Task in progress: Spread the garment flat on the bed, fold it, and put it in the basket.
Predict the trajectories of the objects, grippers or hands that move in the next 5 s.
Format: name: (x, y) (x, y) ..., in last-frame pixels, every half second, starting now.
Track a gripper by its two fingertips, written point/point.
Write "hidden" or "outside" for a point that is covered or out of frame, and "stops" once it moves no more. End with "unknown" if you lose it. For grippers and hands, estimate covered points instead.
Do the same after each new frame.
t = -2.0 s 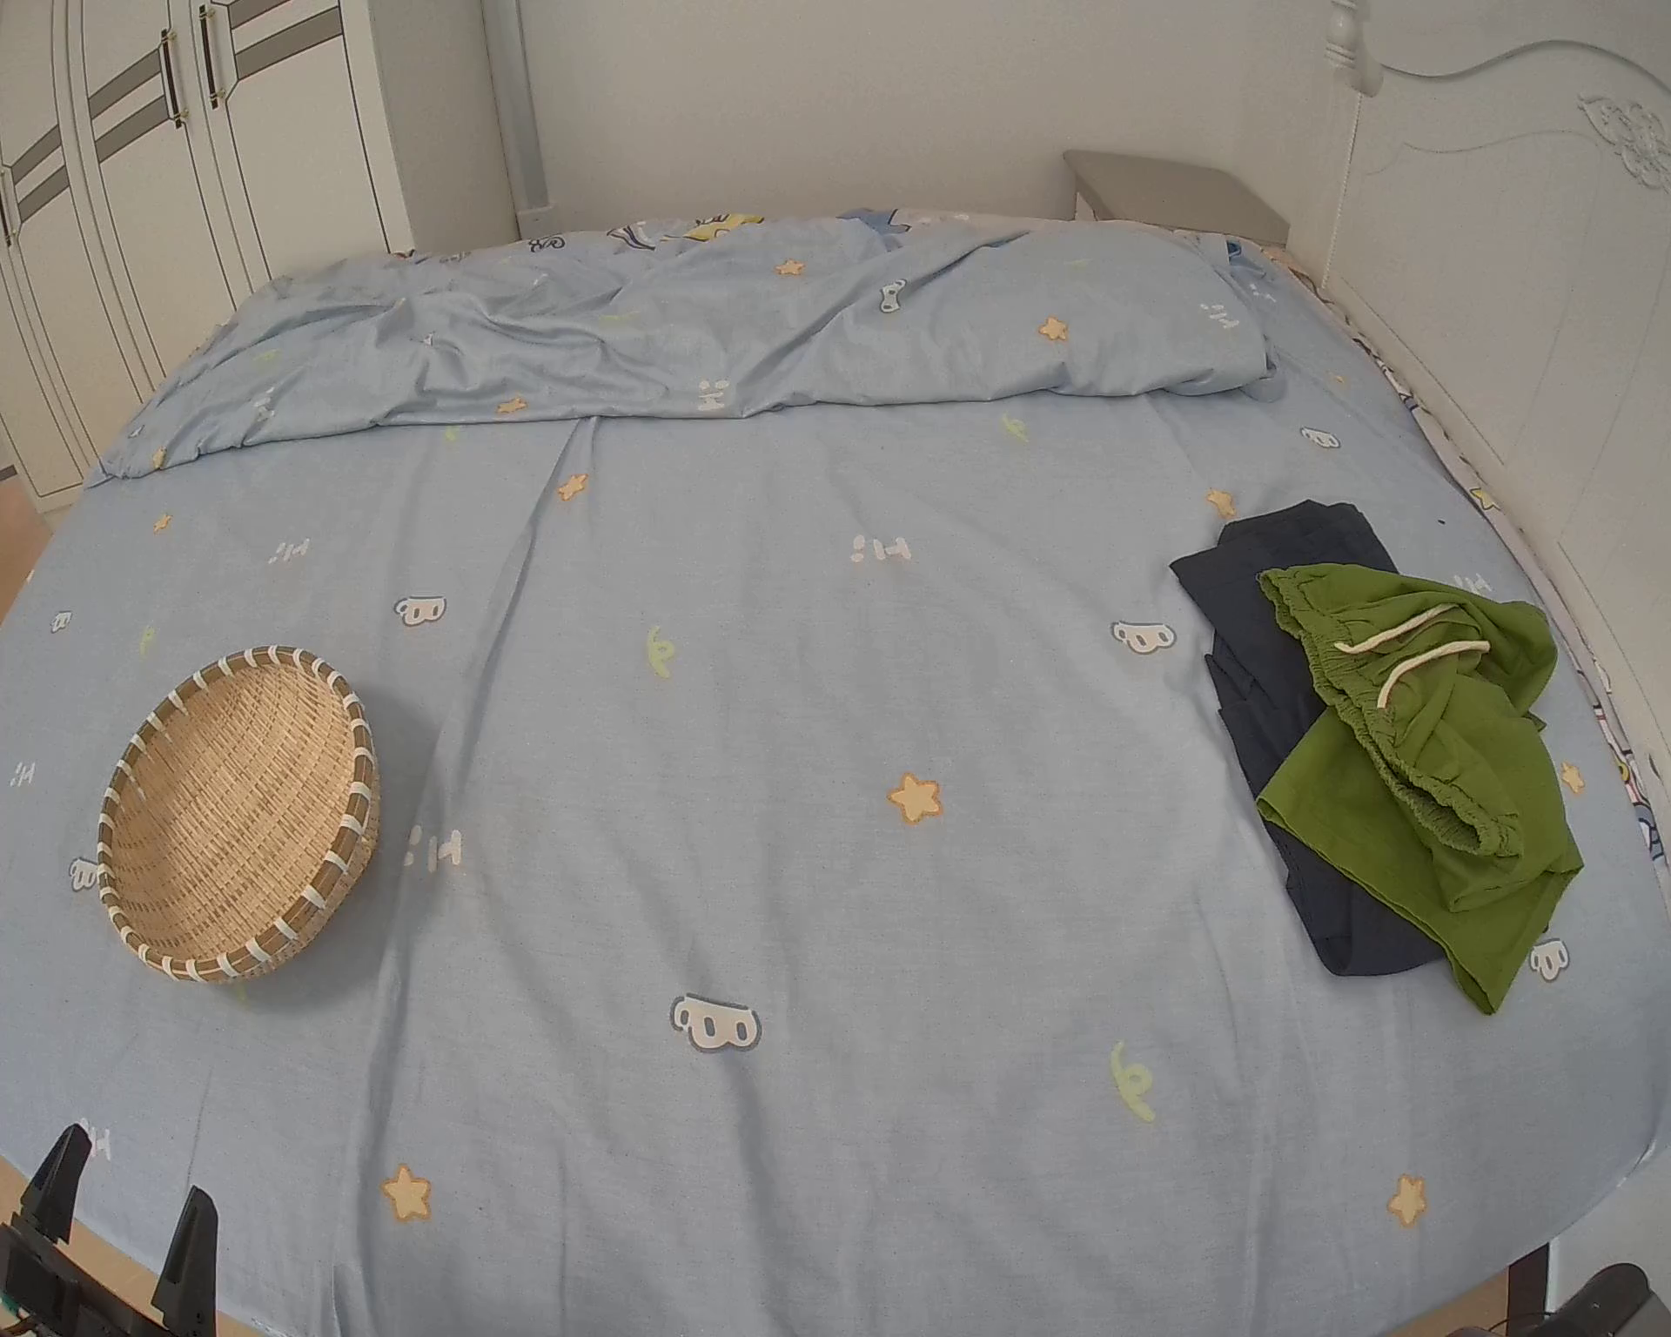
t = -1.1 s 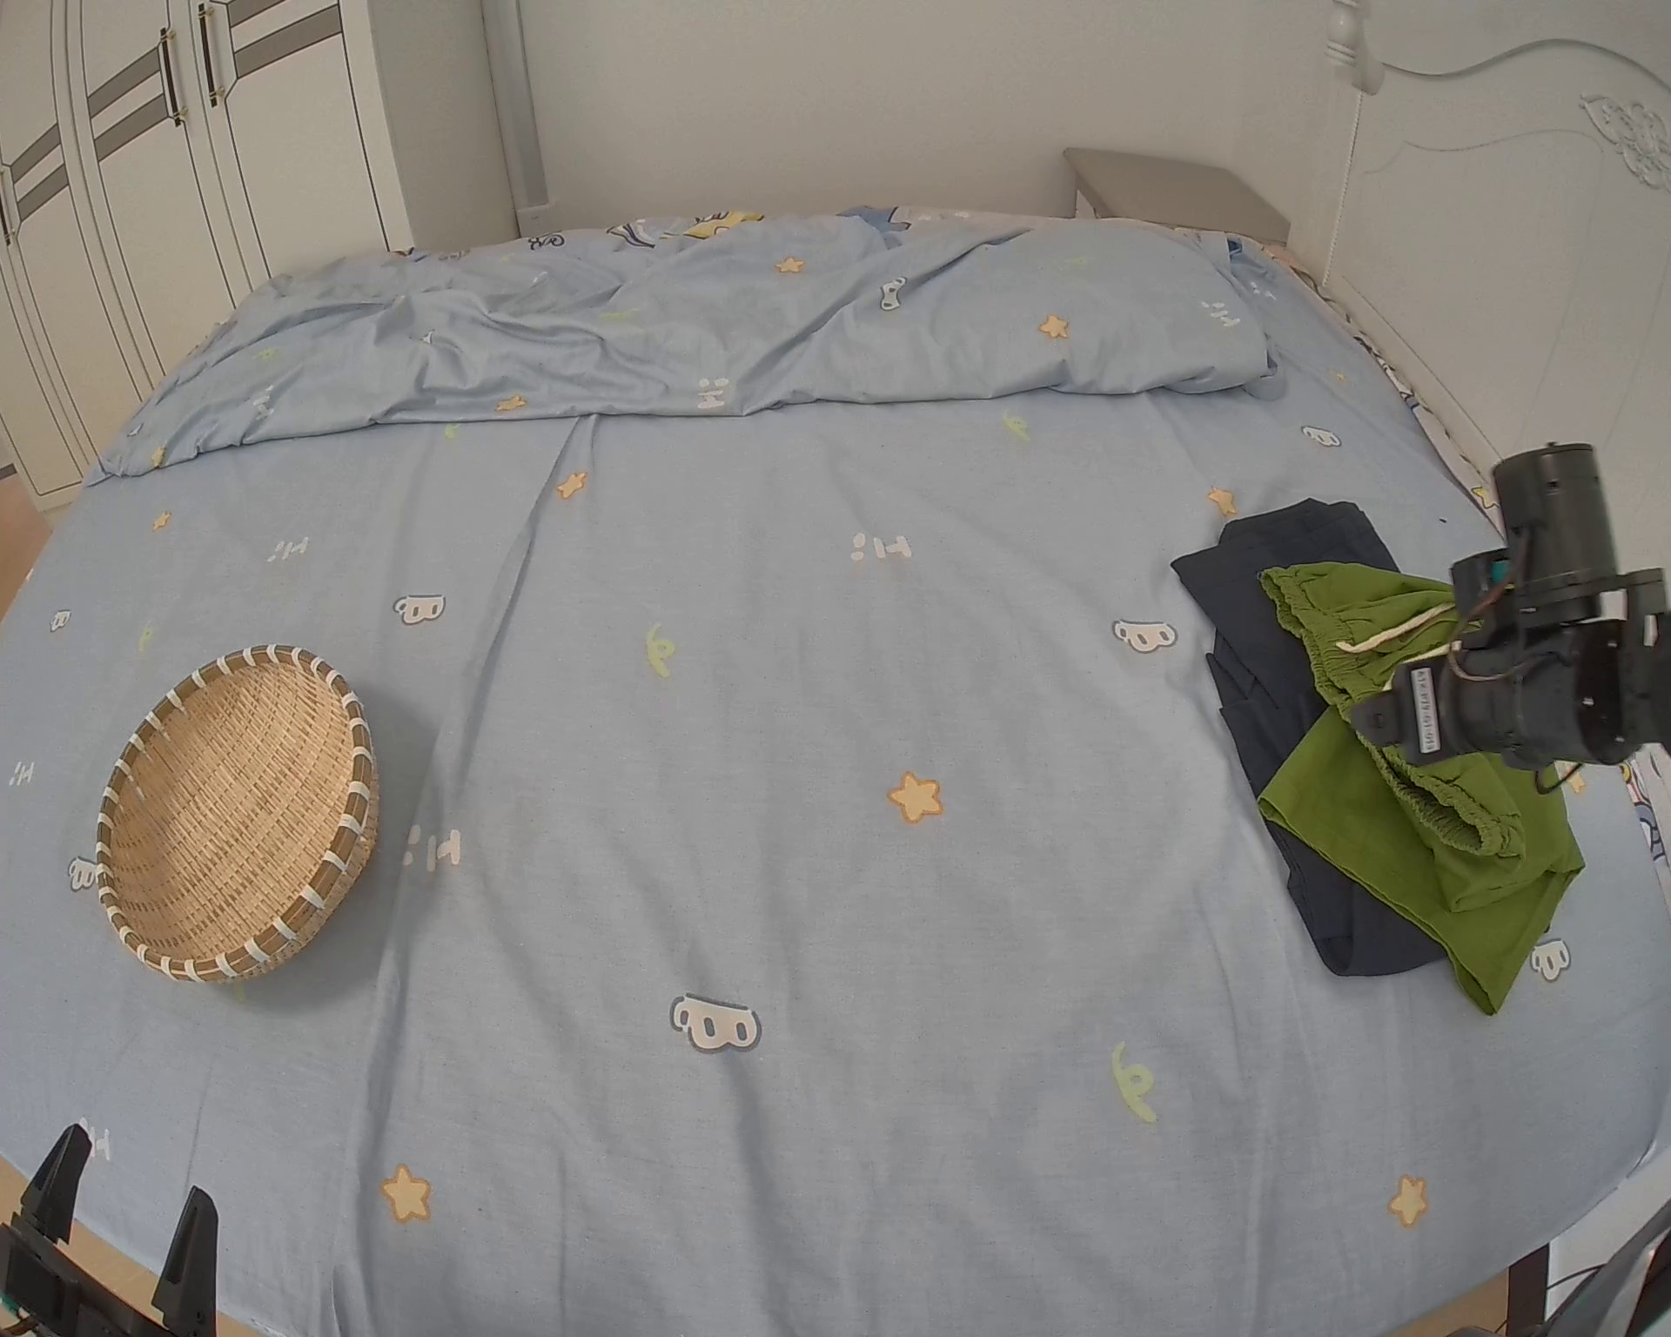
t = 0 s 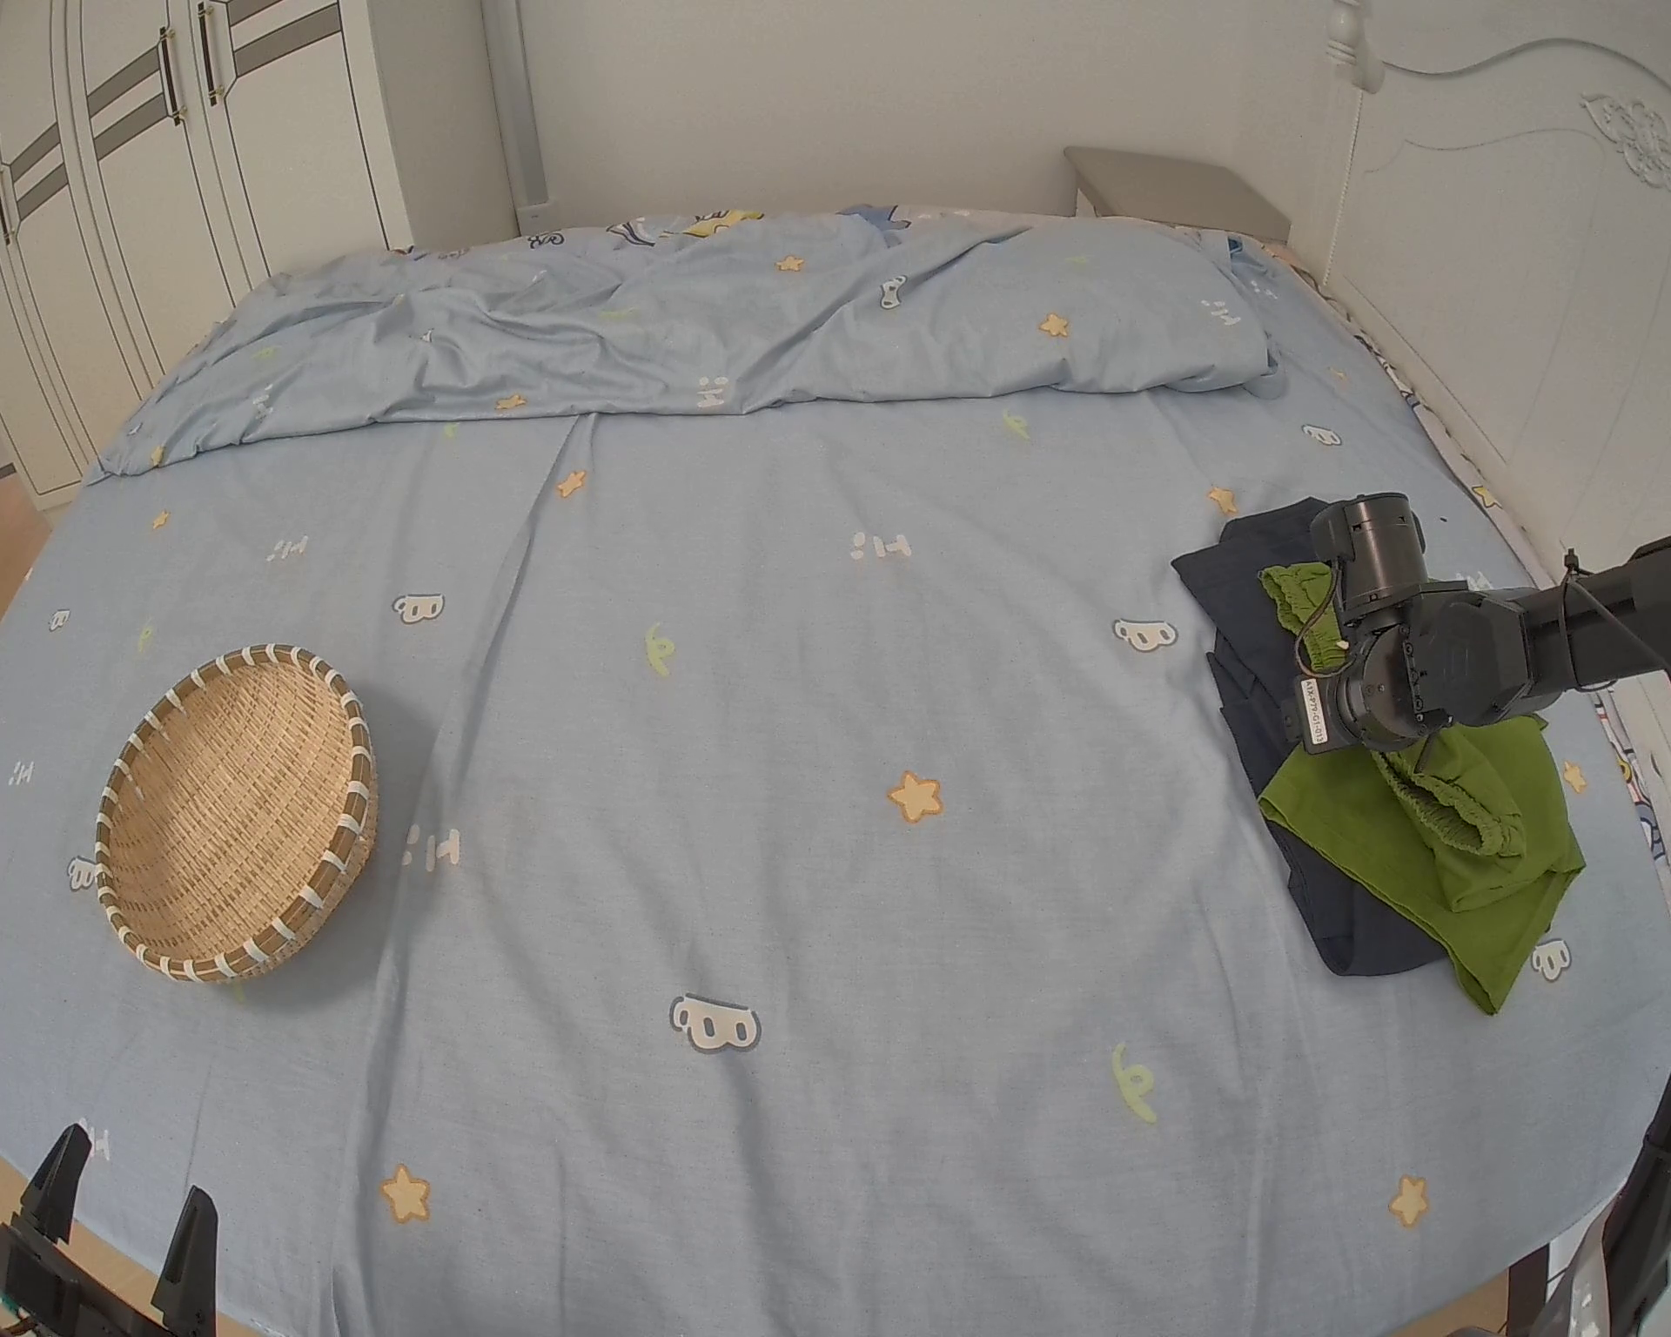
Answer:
green drawstring shorts: (1426, 768) (1422, 768) (1416, 765) (1367, 761) (1203, 806) (1023, 861) (953, 895) stops
robot's left gripper: (76, 1121)/(193, 1186) (76, 1121)/(193, 1186) (76, 1121)/(193, 1186) (76, 1121)/(193, 1186) (76, 1121)/(193, 1186) (76, 1120)/(193, 1186) (77, 1120)/(194, 1187) (26, 1082)/(126, 1149) (64, 924)/(119, 969) (355, 948)/(438, 944) (505, 1105)/(590, 1101)
robot's right gripper: (1293, 720)/(1396, 689) (1343, 708)/(1354, 704) (1371, 646)/(1382, 642) (1292, 621)/(1305, 621) (1010, 625)/(1027, 629) (691, 646)/(711, 652) (565, 784)/(734, 802) (612, 784)/(801, 807) (963, 673)/(1107, 739) (1211, 689)/(1293, 767) (1304, 701)/(1362, 780)

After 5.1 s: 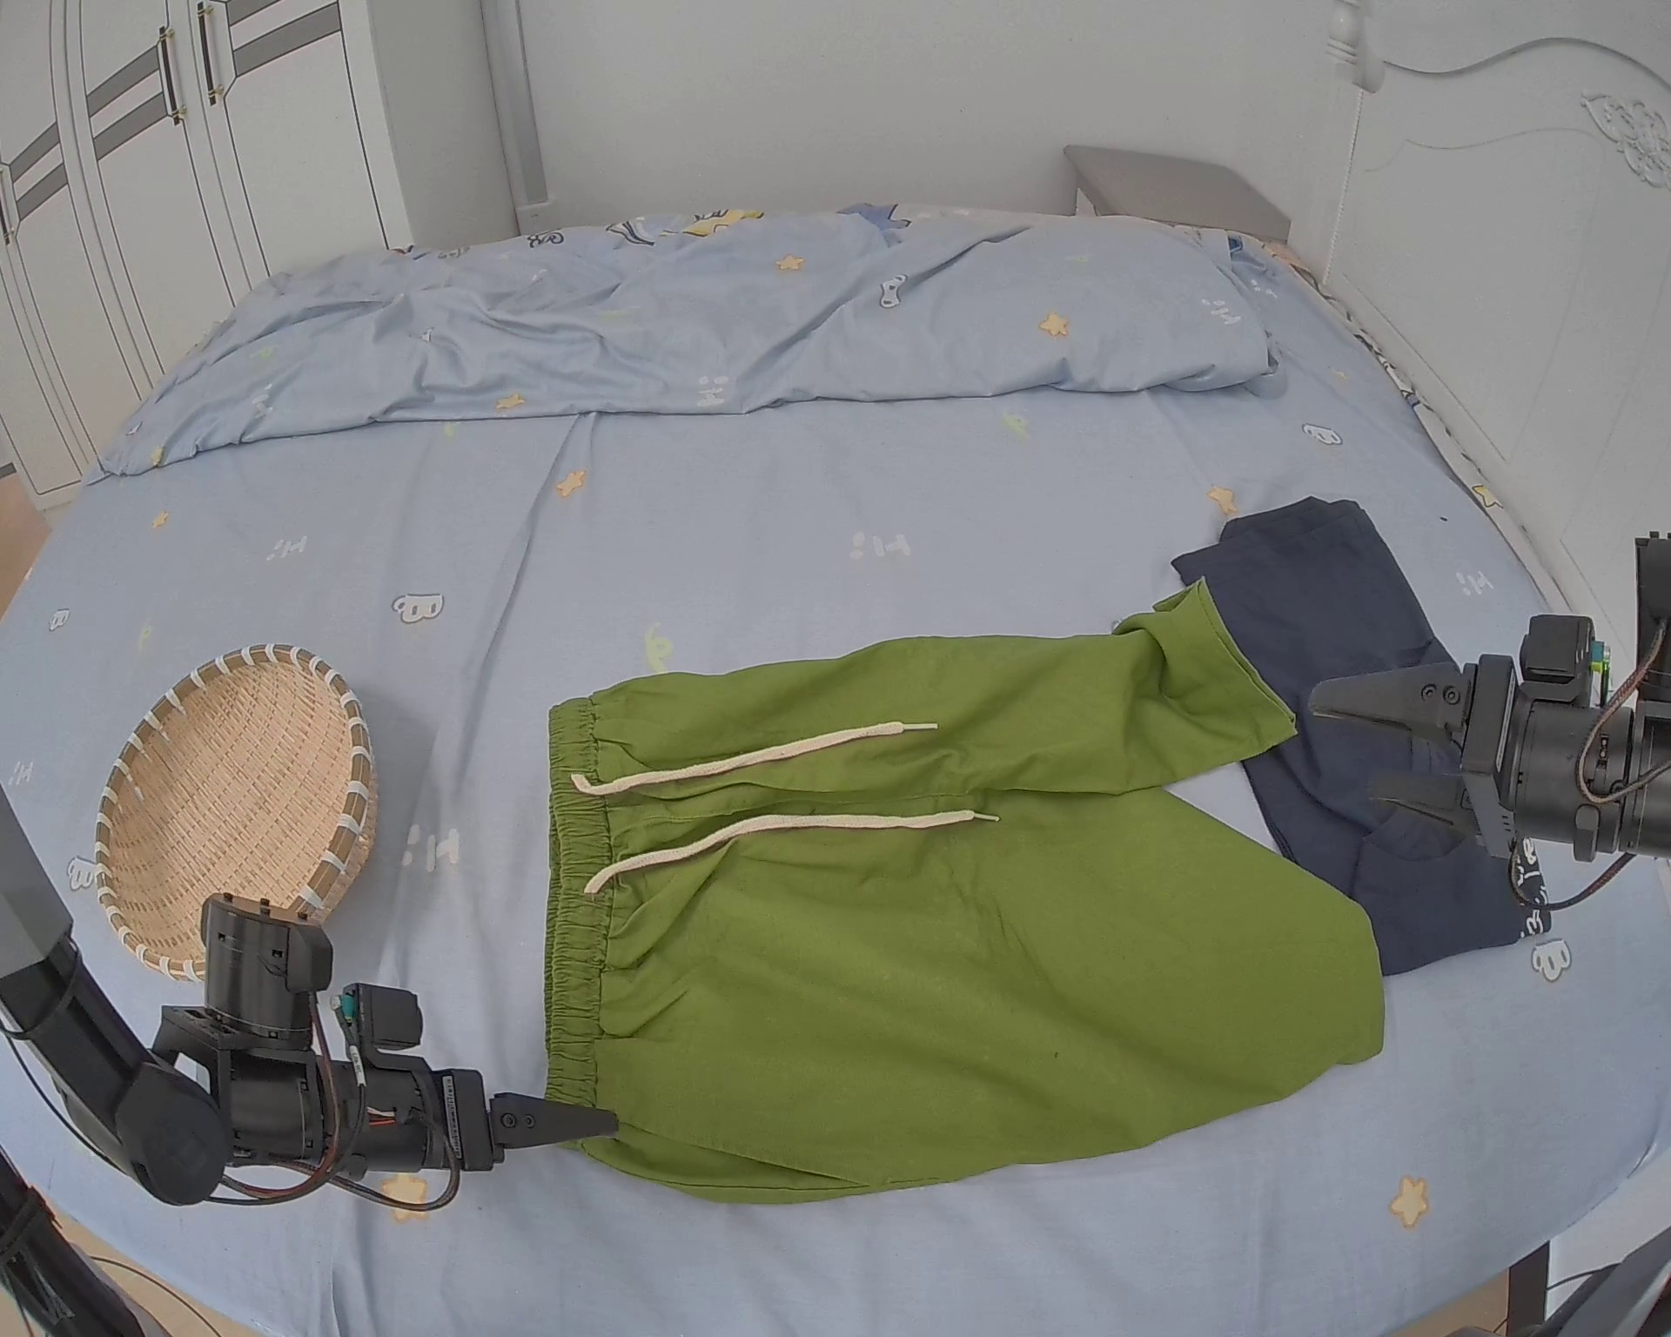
green drawstring shorts: (945, 901) (945, 901) (945, 904) (898, 917) (888, 917) (888, 917) (888, 917) (880, 924) (863, 953) (846, 998) (846, 999)
robot's left gripper: (518, 1116)/(603, 1113) (556, 1094)/(639, 1087) (584, 1088)/(591, 1086) (494, 1089)/(499, 1086) (475, 1073)/(480, 1070) (475, 1072)/(480, 1069) (476, 1073)/(480, 1070) (466, 1073)/(471, 1069) (424, 1121)/(430, 1118) (397, 1160)/(403, 1158) (404, 1168)/(410, 1167)
robot's right gripper: (1308, 702)/(1365, 781) (1310, 708)/(1367, 786) (1302, 737)/(1360, 812) (1292, 948)/(1353, 975) (1264, 1093)/(1326, 1089) (1238, 1104)/(1289, 1107) (1242, 1090)/(1292, 1100) (1269, 1093)/(1273, 1094) (1255, 1164)/(1259, 1164) (1255, 1222)/(1259, 1220) (1222, 1238)/(1280, 1219)

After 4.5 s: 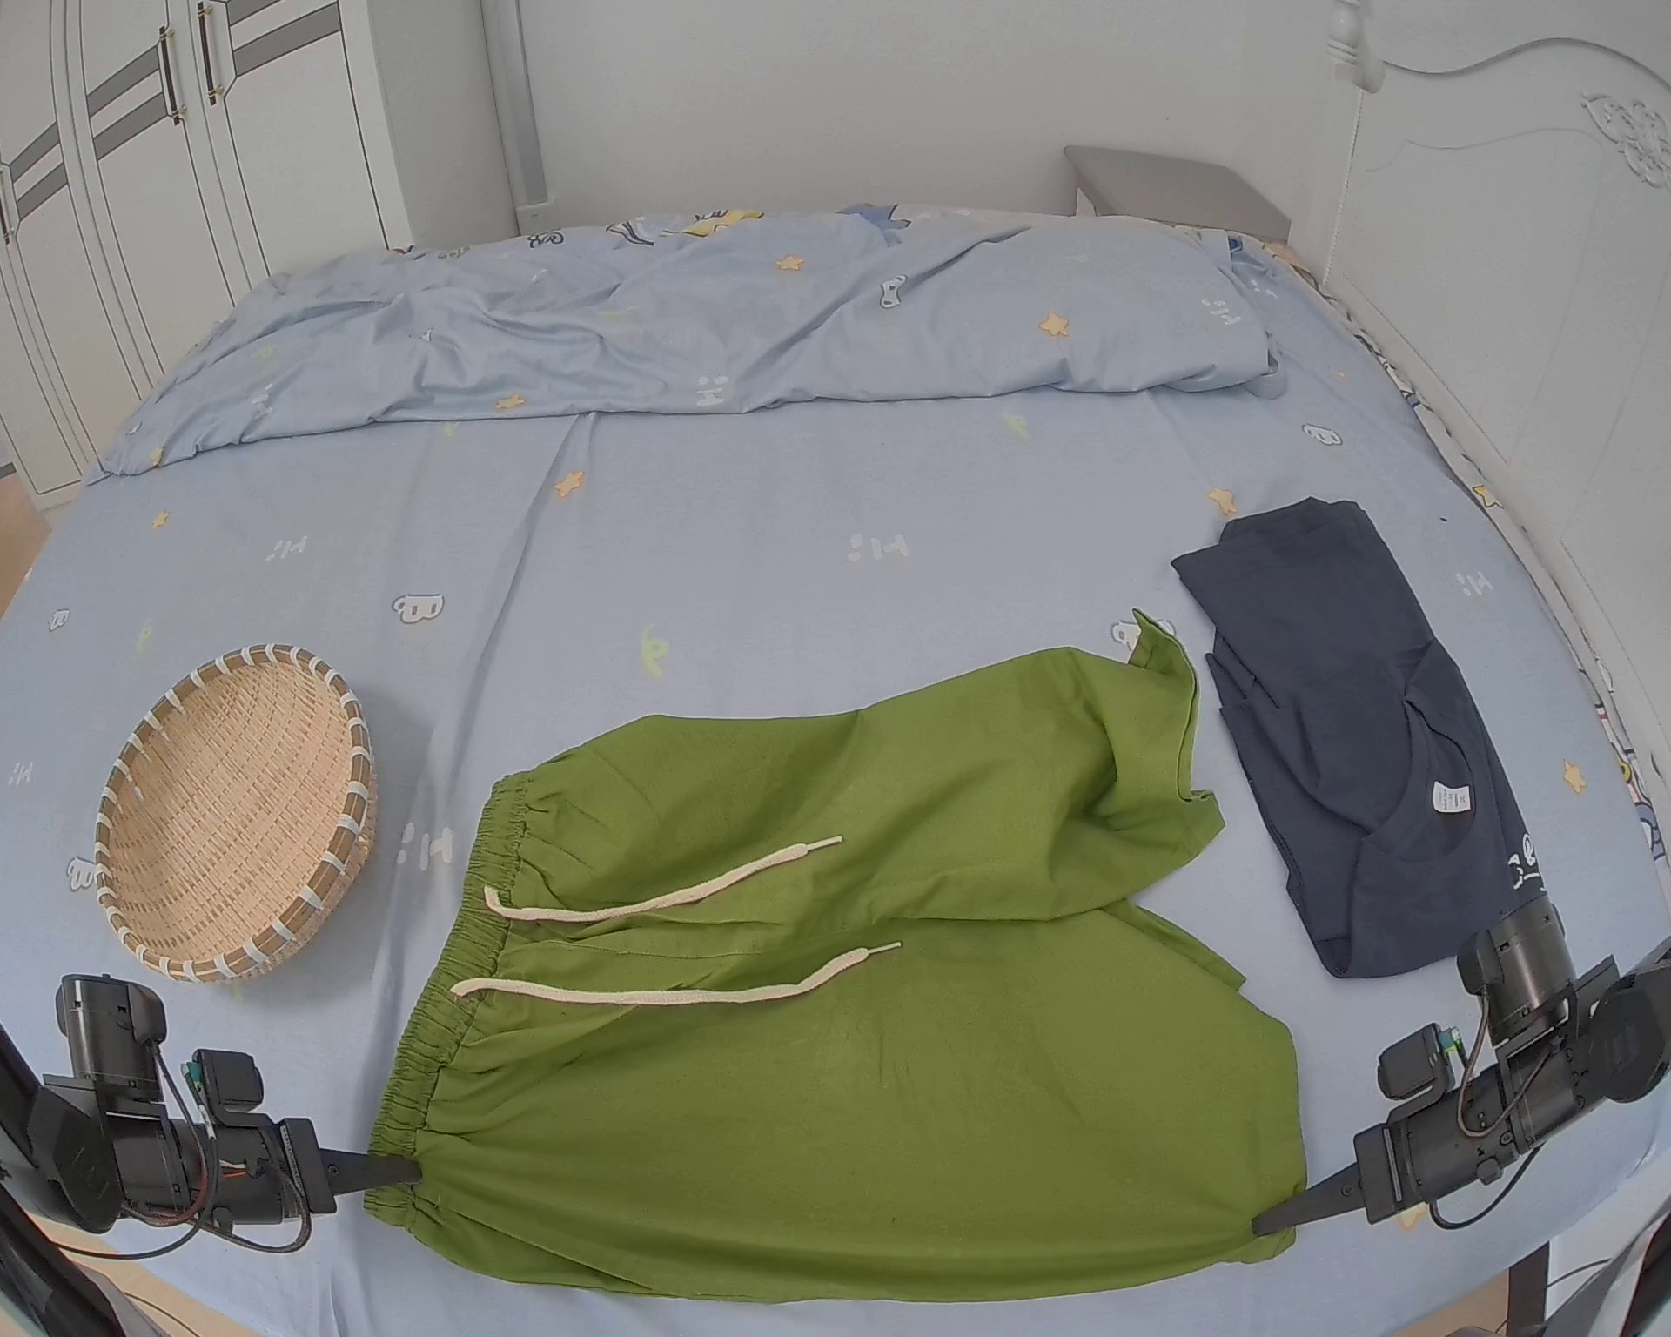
robot's left gripper: (397, 1160)/(403, 1158) (404, 1168)/(410, 1167) (379, 1175)/(440, 1158) (347, 1076)/(398, 1030) (363, 771)/(411, 679) (470, 755)/(529, 672) (526, 790)/(589, 714) (569, 774)/(575, 767) (507, 700)/(512, 693) (488, 689)/(493, 683) (490, 700)/(495, 693)
robot's right gripper: (1255, 1222)/(1259, 1220) (1222, 1238)/(1280, 1219) (1217, 1237)/(1283, 1215) (1257, 1111)/(1317, 1088) (1291, 735)/(1345, 735) (1221, 583)/(1283, 599) (1213, 604)/(1276, 620) (1213, 603)/(1276, 620) (1210, 606)/(1273, 622) (1147, 621)/(1221, 629) (1093, 625)/(1176, 628)

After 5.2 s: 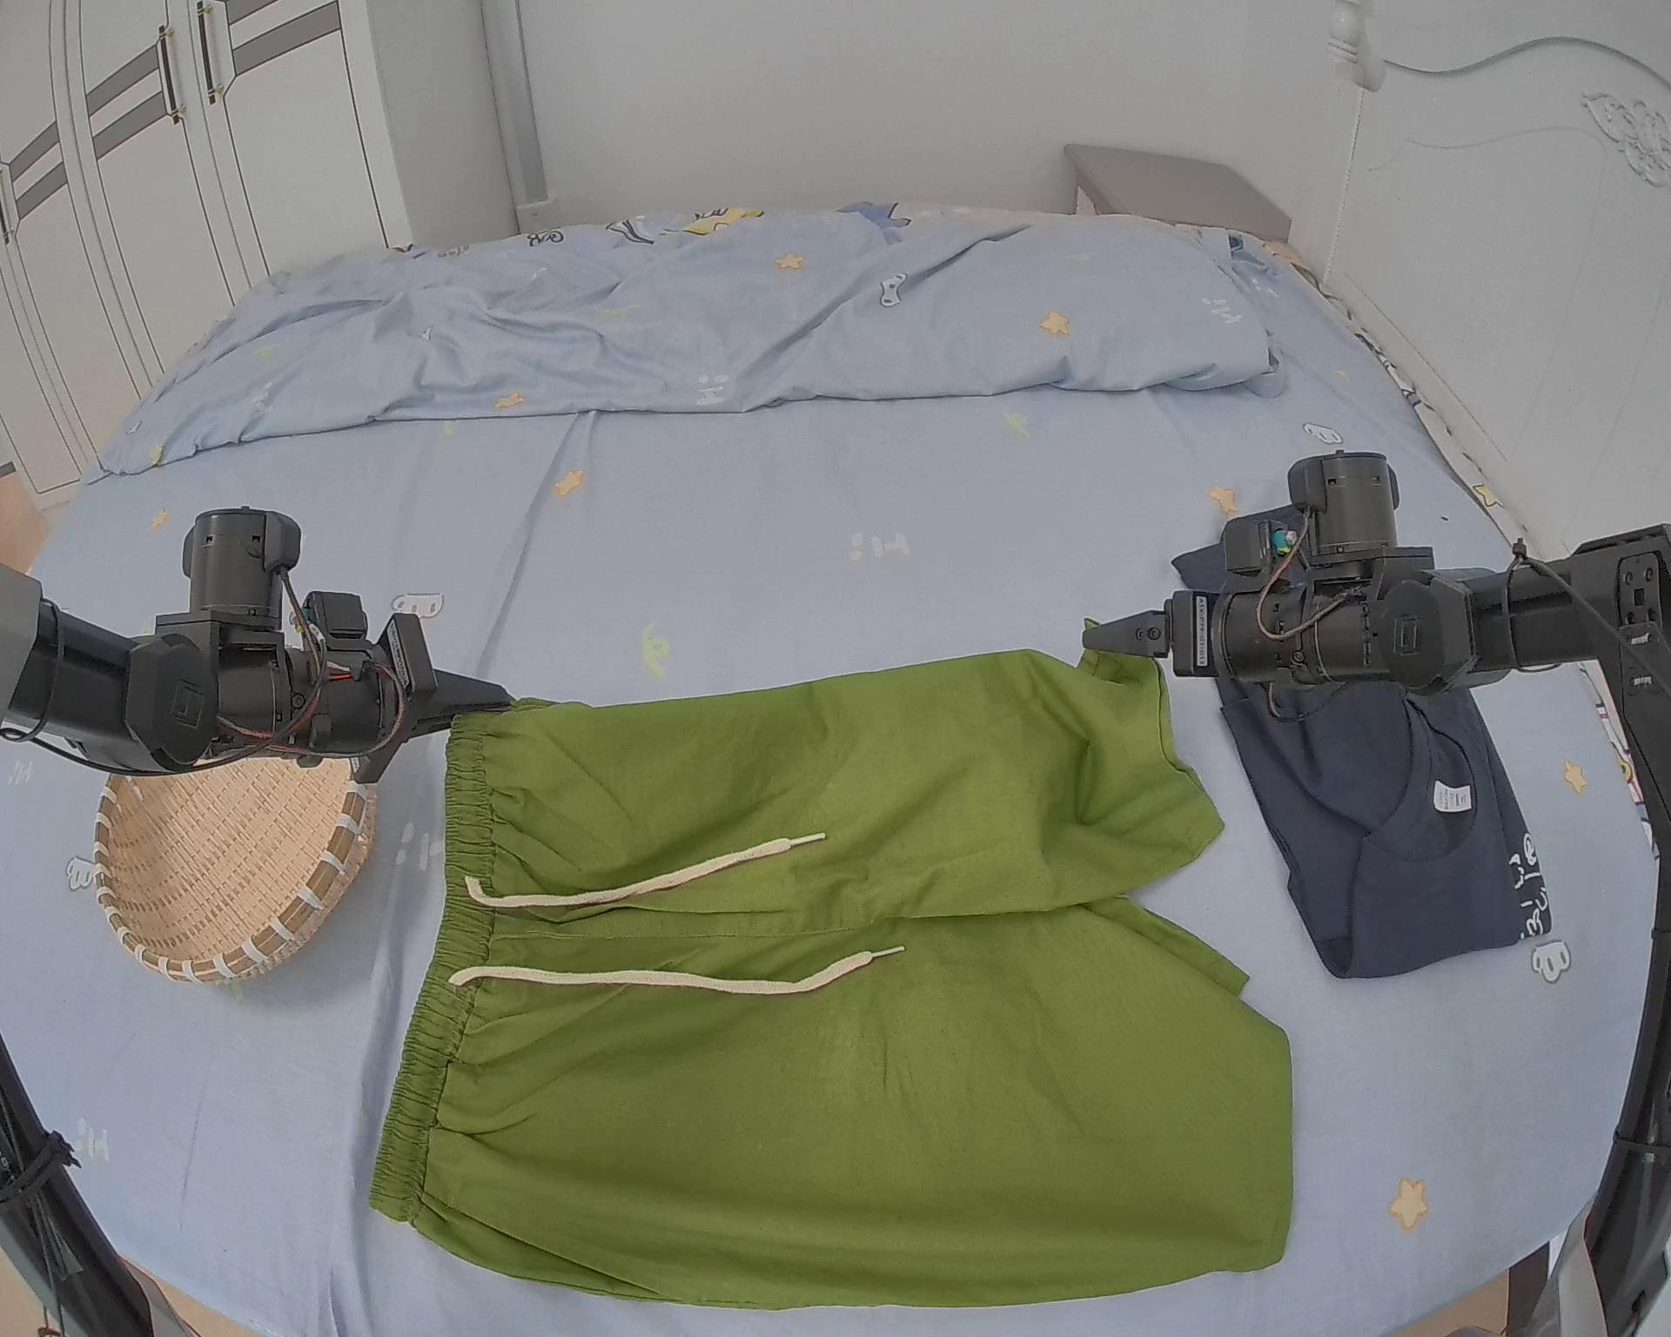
green drawstring shorts: (830, 984) (833, 970) (835, 956) (842, 942) (843, 932) (843, 939) stops
robot's left gripper: (490, 699)/(495, 692) (490, 696)/(495, 689) (466, 672)/(471, 666) (458, 658)/(462, 653) (456, 644)/(461, 638) (454, 635)/(459, 630) (428, 634)/(487, 568) (505, 651)/(570, 578) (540, 902)/(614, 839) (539, 962)/(612, 919) (542, 959)/(615, 916)
robot's right gripper: (1079, 642)/(1163, 643) (1099, 652)/(1105, 652) (1126, 594)/(1132, 594) (1155, 565)/(1160, 566) (1161, 562)/(1166, 564) (1165, 550)/(1171, 552) (1125, 542)/(1201, 568) (1177, 655)/(1253, 688) (1234, 890)/(1300, 922) (1181, 1074)/(1247, 1087) (1151, 1021)/(1207, 1053)

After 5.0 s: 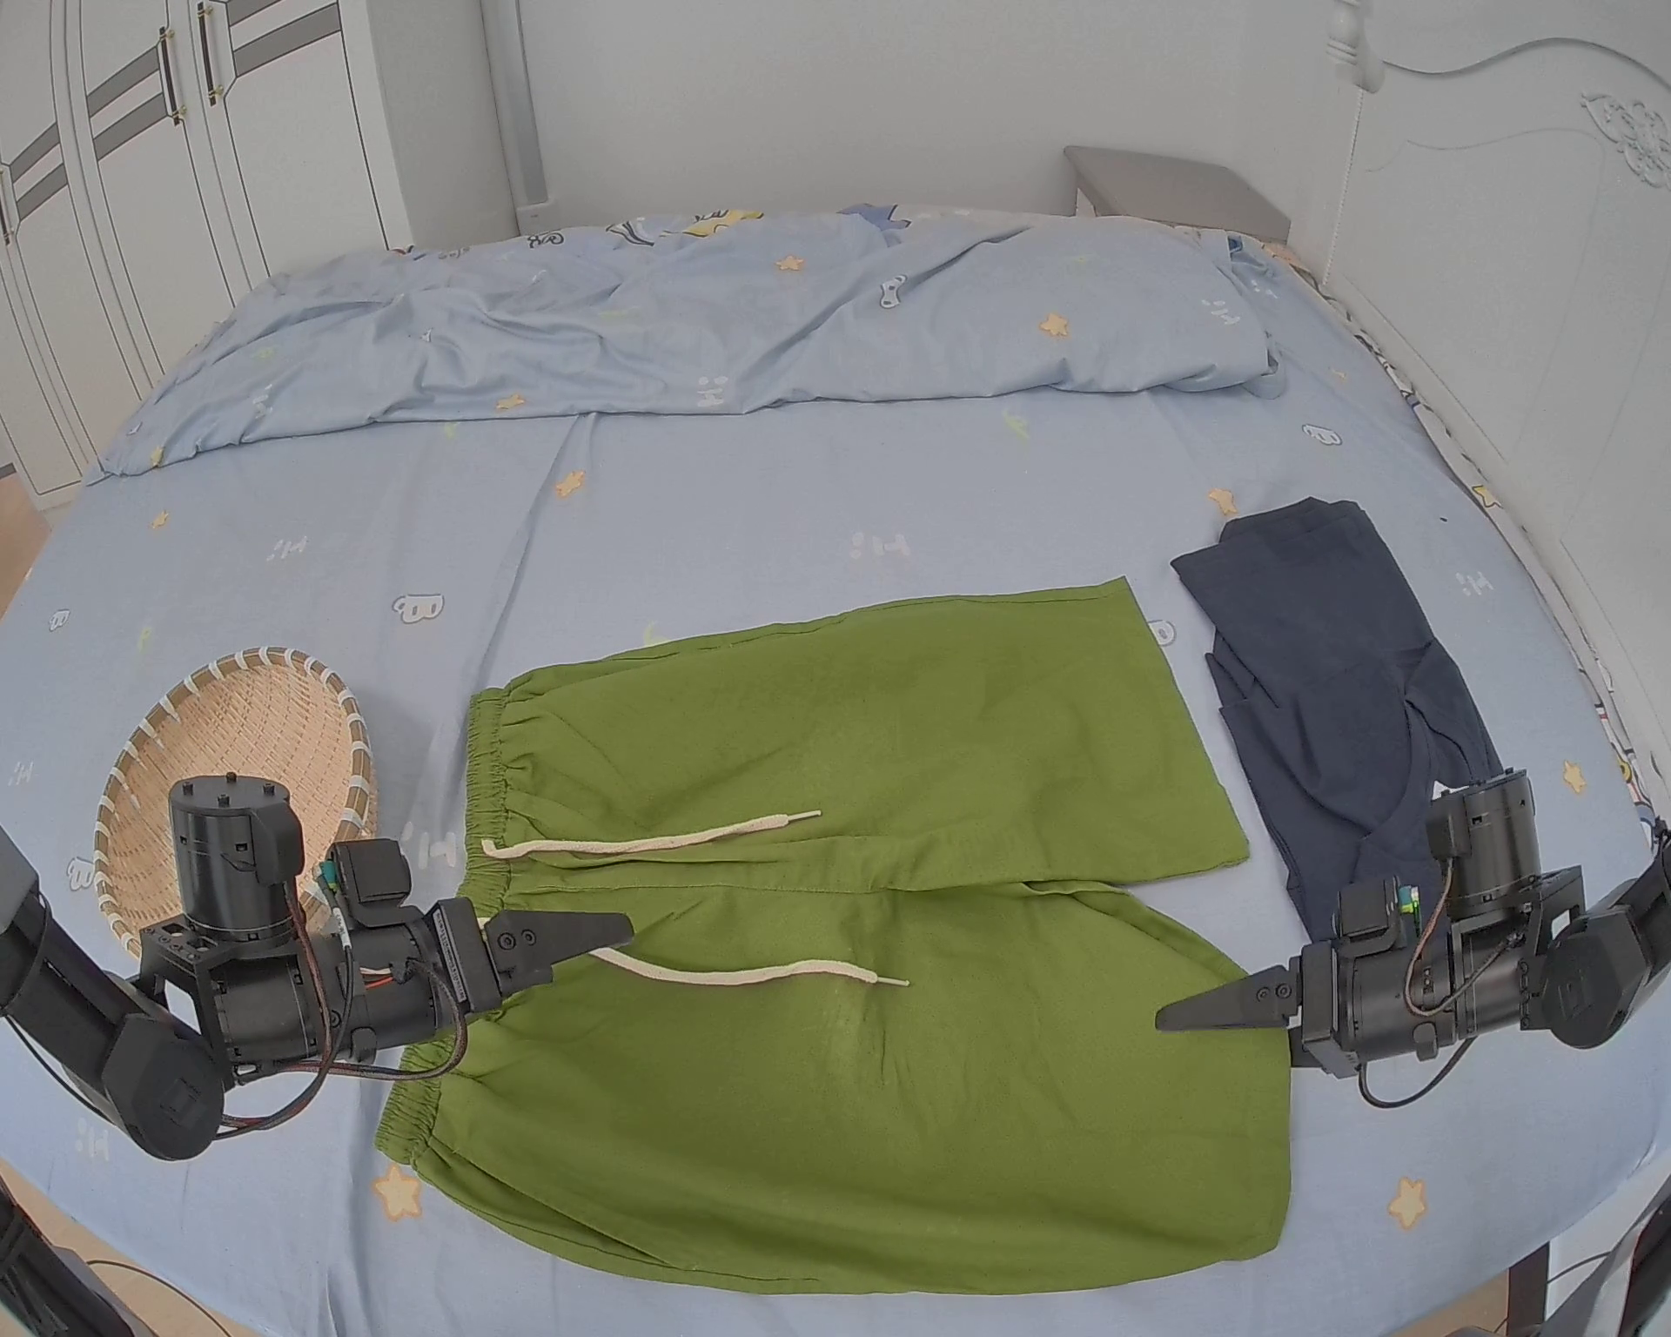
robot's left gripper: (542, 959)/(615, 916) (556, 993)/(629, 953) (558, 1005)/(632, 966) (559, 1005)/(634, 966) (561, 1000)/(635, 962) (566, 1012)/(640, 975) (569, 1022)/(645, 989) (573, 1025)/(648, 993) (551, 1024)/(622, 987) (415, 1095)/(467, 1045) (356, 1100)/(414, 1064)
robot's right gripper: (1151, 1021)/(1207, 1053) (1202, 908)/(1244, 956) (1241, 894)/(1276, 958) (1186, 911)/(1226, 980) (1170, 913)/(1205, 978) (1217, 930)/(1219, 934) (1239, 899)/(1241, 901) (1219, 901)/(1269, 912) (1255, 969)/(1304, 983) (1279, 1036)/(1327, 1050) (1269, 1054)/(1318, 1062)

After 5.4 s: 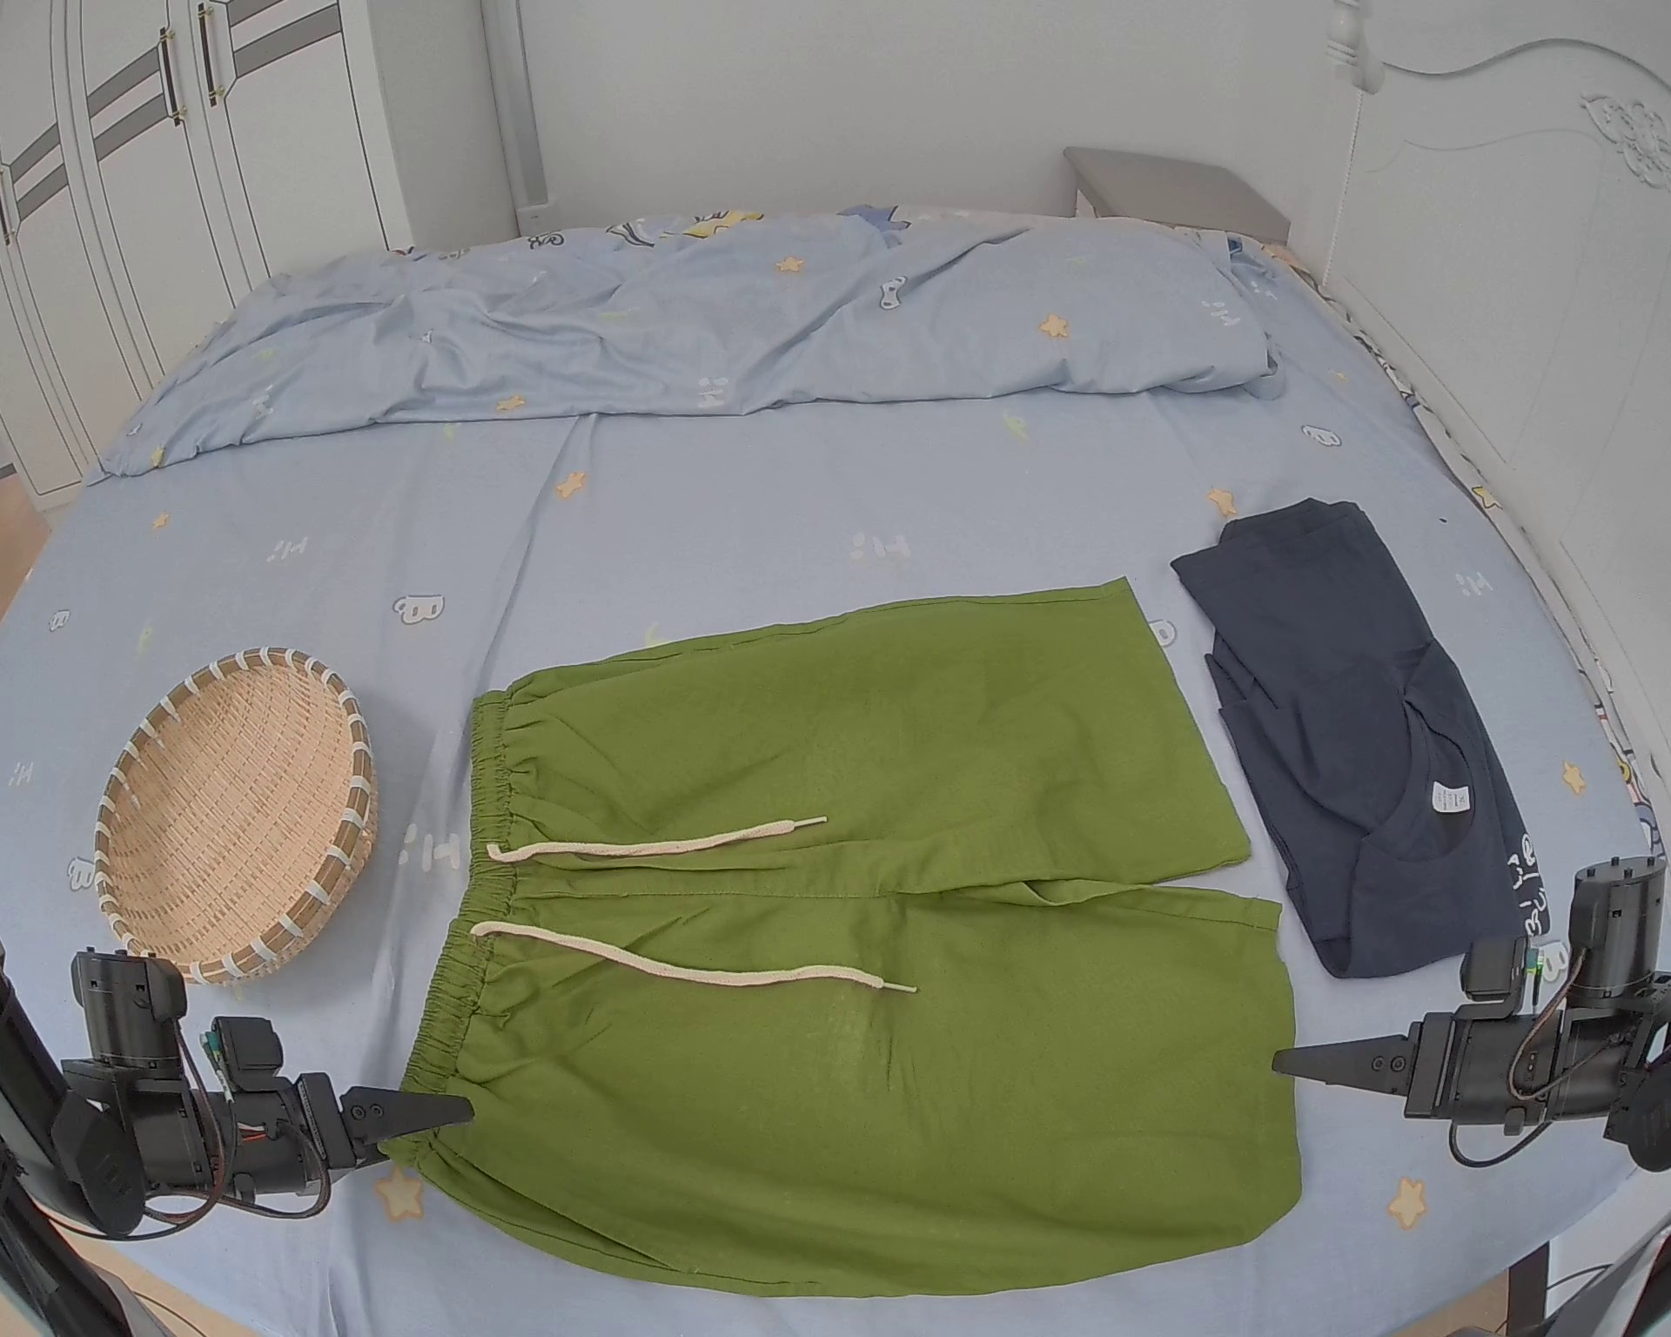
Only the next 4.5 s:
green drawstring shorts: (851, 945) (851, 945) (850, 945) (849, 945) (847, 946) (849, 953) (855, 964) (860, 970) (862, 931) (869, 833)
robot's left gripper: (406, 1132)/(458, 1099) (422, 1126)/(473, 1095) (442, 1122)/(448, 1118) (431, 1114)/(437, 1110) (434, 1114)/(439, 1109) (433, 1113)/(439, 1109) (429, 1118)/(435, 1113) (417, 1150)/(423, 1146) (419, 1071)/(423, 1062) (406, 864)/(411, 853)
robot's right gripper: (1268, 1062)/(1317, 1070) (1268, 1065)/(1318, 1073) (1256, 1114)/(1309, 1113) (1208, 1214)/(1269, 1186) (1158, 1245)/(1215, 1216) (1153, 1228)/(1204, 1215) (1205, 1232)/(1212, 1231) (1235, 1255)/(1241, 1253) (1261, 1120)/(1268, 1121) (1284, 801)/(1290, 806)

